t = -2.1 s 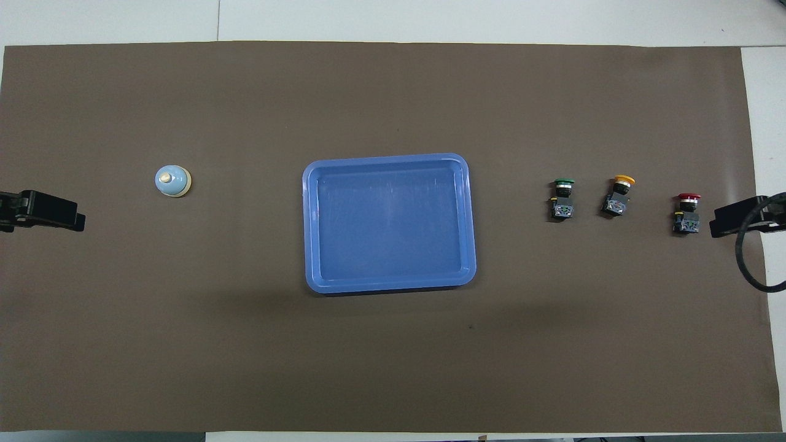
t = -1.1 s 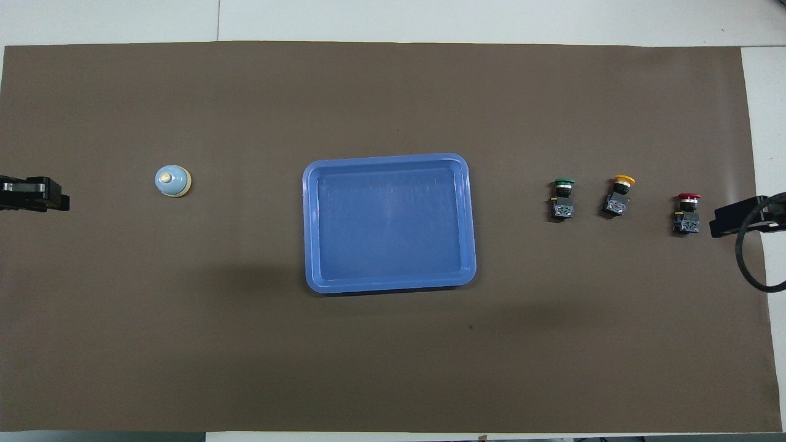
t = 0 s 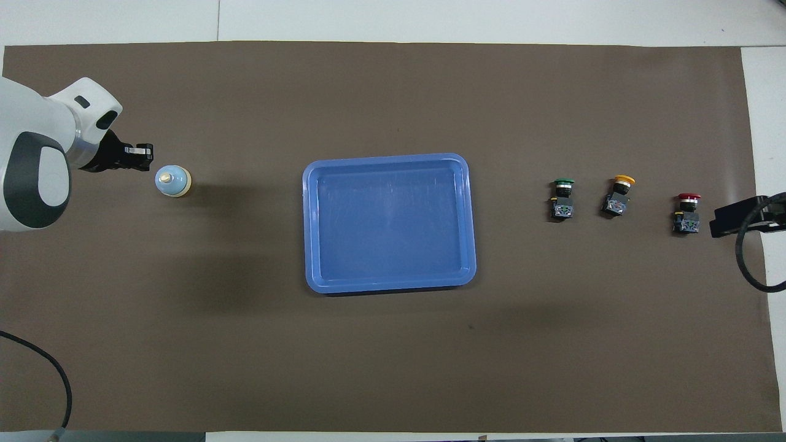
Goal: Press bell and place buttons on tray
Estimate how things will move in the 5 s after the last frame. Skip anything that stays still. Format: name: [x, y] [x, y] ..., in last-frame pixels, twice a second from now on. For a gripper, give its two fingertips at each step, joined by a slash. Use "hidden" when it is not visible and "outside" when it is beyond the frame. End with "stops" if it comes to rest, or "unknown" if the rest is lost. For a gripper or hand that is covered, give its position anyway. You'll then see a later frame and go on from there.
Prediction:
robot's left gripper: [140, 164]/[140, 164] [153, 167]/[153, 167] [159, 171]/[158, 171] [163, 173]/[162, 173] [147, 174]/[146, 174] [87, 188]/[76, 189] [67, 201]/[2, 208] [70, 200]/[0, 206] [74, 208]/[5, 214] [75, 217]/[6, 223] [73, 217]/[4, 223]
robot's right gripper: outside/[718, 228] outside/[718, 228] outside/[718, 228] outside/[718, 228] outside/[718, 228] outside/[718, 228] outside/[718, 228] outside/[718, 228] outside/[722, 228] outside/[723, 233] [754, 214]/[687, 217]

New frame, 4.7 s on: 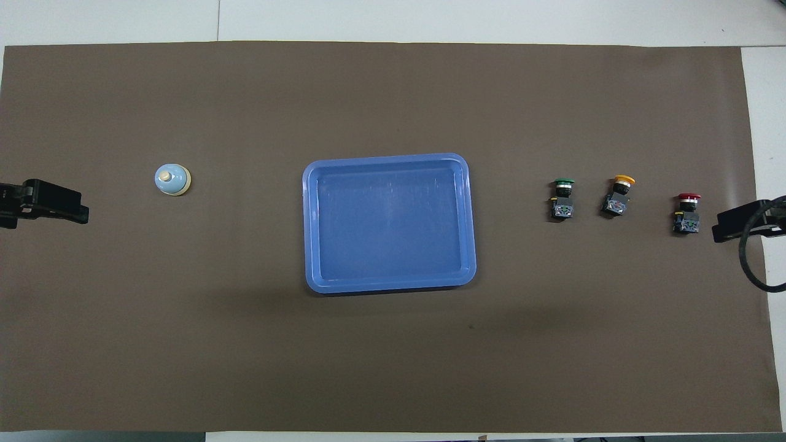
green push button: [562, 200] [562, 200] [562, 200] [562, 200] [562, 200] [562, 200] [562, 200] [538, 192] [503, 187] [444, 209] [434, 218]
robot's right gripper: outside/[722, 233] [712, 214]/[650, 215] [616, 194]/[566, 191] [588, 194]/[544, 190] [578, 194]/[536, 191] [579, 198]/[538, 195] [568, 197]/[549, 196] [568, 193]/[549, 191] [513, 186]/[493, 183] [451, 208]/[432, 204] [441, 219]/[423, 216]

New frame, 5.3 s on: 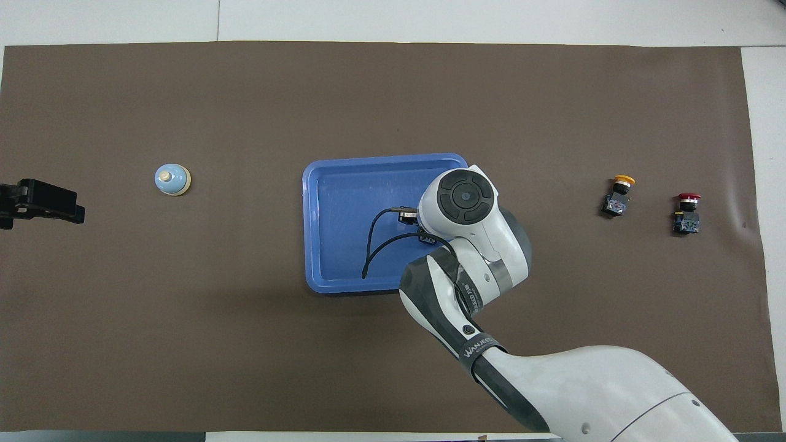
yellow push button: [618, 196] [618, 196] [618, 196] hidden [618, 196] [618, 196] [617, 196] [611, 186] [554, 176] [445, 202] hidden
robot's right gripper: [439, 223]/[421, 221] [450, 222]/[417, 218] [501, 205]/[456, 192] [612, 187]/[564, 176] [644, 207]/[600, 192] [638, 206]/[597, 191] [626, 203]/[598, 193] [620, 200]/[603, 194] [576, 181]/[556, 177] [454, 214]/[434, 210] [400, 232]/[381, 230]

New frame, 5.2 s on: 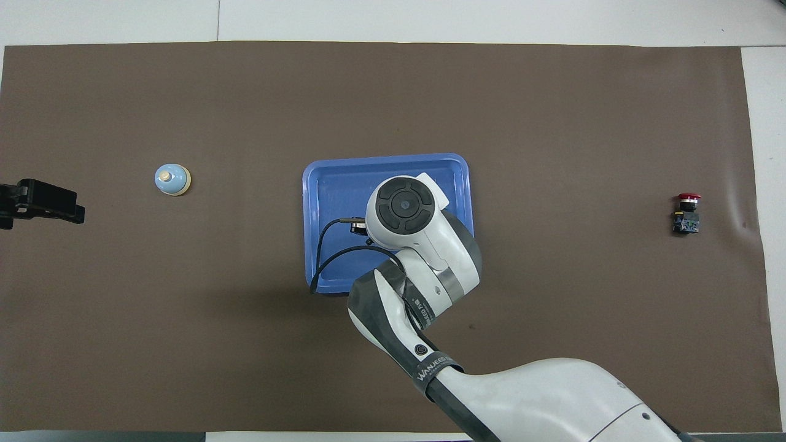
red push button: [686, 214] [686, 214] [686, 214] hidden [686, 214] [686, 214] [686, 214] [686, 213] [671, 205] [604, 180] [459, 201]
robot's right gripper: [396, 234]/[377, 232] [400, 241]/[373, 238] [415, 234]/[370, 225] [536, 198]/[485, 183] [681, 186]/[627, 176] [728, 203]/[680, 198] [719, 212]/[674, 209] [697, 215]/[674, 214] [684, 210]/[665, 210] [619, 184]/[597, 183] [482, 200]/[460, 199]

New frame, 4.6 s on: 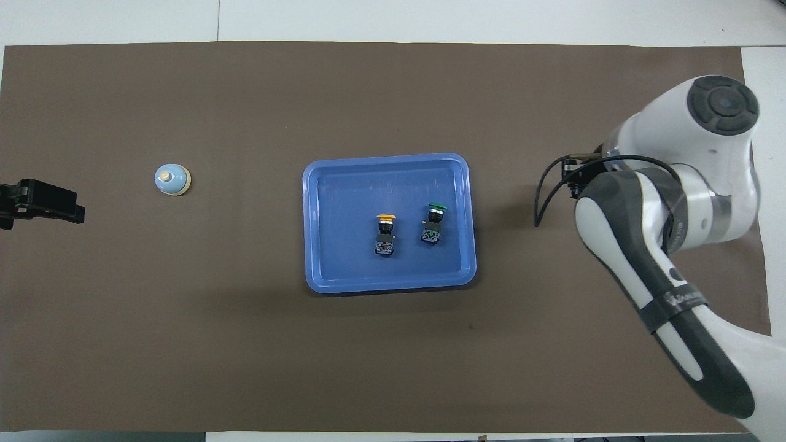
red push button: [578, 178] [442, 204] hidden hidden hidden [340, 244] stops
robot's left gripper: [71, 217]/[2, 224] [71, 217]/[2, 224] [71, 217]/[2, 224] [71, 217]/[2, 224] [71, 217]/[2, 224] [71, 217]/[2, 224] [71, 217]/[2, 224] [73, 210]/[7, 216] [87, 198]/[81, 199] [141, 176]/[140, 176] [151, 171]/[151, 171]
robot's right gripper: [596, 181]/[575, 181] [460, 207]/[438, 206] [377, 231]/[356, 230] [355, 238]/[336, 238] [352, 247]/[330, 248] [371, 250]/[327, 249] [446, 213]/[396, 205] [578, 169]/[523, 163] [681, 178]/[621, 180] [745, 209]/[676, 211] [756, 204]/[685, 205]

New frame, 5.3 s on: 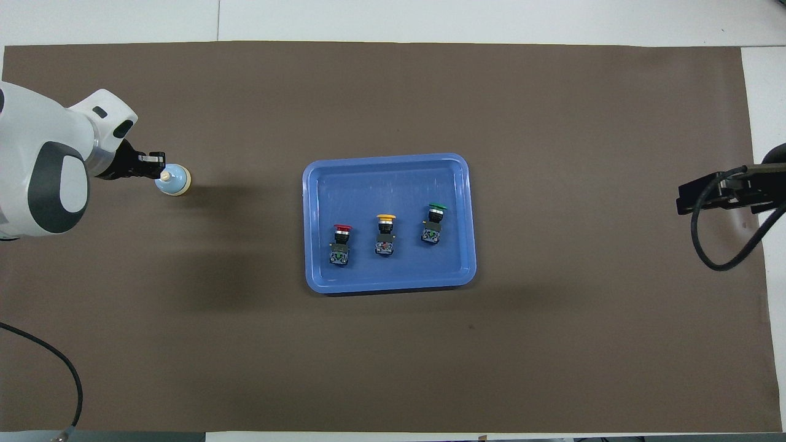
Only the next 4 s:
robot's left gripper: [152, 172]/[152, 172] [149, 170]/[148, 170] [152, 169]/[151, 169] [157, 168]/[157, 169] [156, 170]/[155, 170] [103, 172]/[76, 176] [68, 207]/[3, 217] [74, 205]/[10, 214] [77, 207]/[12, 215]

